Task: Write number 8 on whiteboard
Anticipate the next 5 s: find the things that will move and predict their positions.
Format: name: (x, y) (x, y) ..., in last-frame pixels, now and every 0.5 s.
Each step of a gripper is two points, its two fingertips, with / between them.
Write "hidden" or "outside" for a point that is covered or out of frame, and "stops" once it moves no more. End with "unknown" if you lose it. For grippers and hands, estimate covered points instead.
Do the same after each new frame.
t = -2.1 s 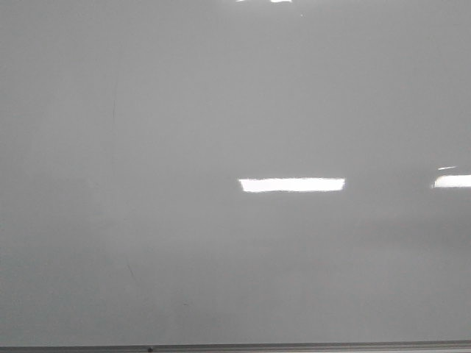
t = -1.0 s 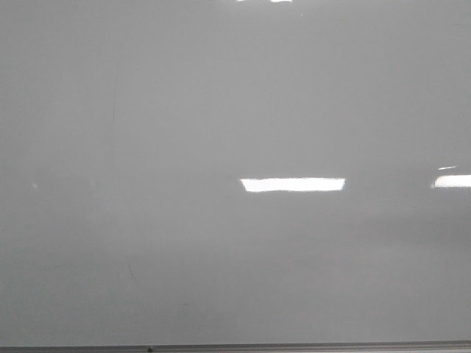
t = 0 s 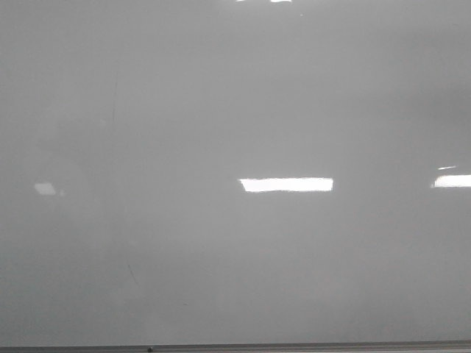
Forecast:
whiteboard marker with taped red magnet: hidden hidden hidden hidden hidden hidden hidden (128, 28) (154, 57) (205, 113) (268, 104)
robot's left gripper: outside outside outside outside outside outside outside (21, 67)/(26, 70) (149, 144)/(150, 151) (174, 167)/(173, 176) (176, 165)/(175, 174)
robot's right gripper: outside outside outside outside outside outside outside outside outside (272, 117)/(275, 98) (256, 111)/(260, 103)

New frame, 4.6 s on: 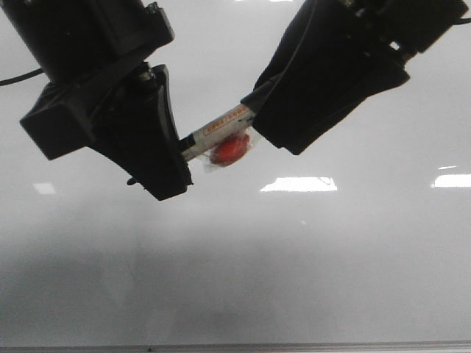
whiteboard marker with taped red magnet: (219, 129) (287, 95) (355, 62) (406, 58) (377, 57) (362, 75) (354, 110) (348, 122) (349, 65) (348, 50) (314, 41)
robot's left gripper: (174, 167)/(173, 176) (176, 164)/(175, 175) (112, 58)/(119, 79) (38, 50)/(50, 68) (43, 45)/(57, 61) (45, 44)/(60, 60) (46, 44)/(61, 59) (46, 44)/(61, 59) (46, 45)/(61, 59) (59, 45)/(70, 61) (180, 13)/(189, 38)
robot's right gripper: (267, 121)/(271, 104) (256, 110)/(260, 104) (350, 60)/(354, 53) (438, 37)/(452, 38) (397, 40)/(412, 40) (353, 59)/(367, 59) (402, 111)/(416, 110) (362, 120)/(376, 118) (371, 53)/(385, 53) outside (382, 30)/(380, 24)

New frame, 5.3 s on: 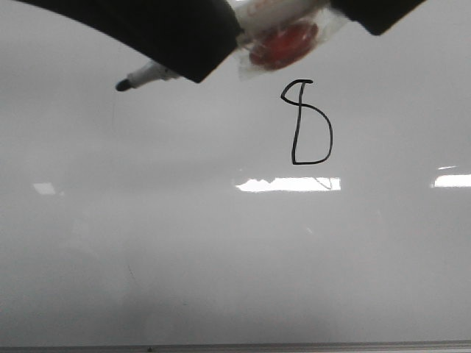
whiteboard marker with taped red magnet: (265, 15) (248, 17) (234, 18) hidden hidden hidden hidden hidden hidden hidden hidden
robot's left gripper: (202, 11)/(213, 35) (203, 41)/(207, 53) (143, 78)/(144, 87) outside outside outside outside outside outside outside outside

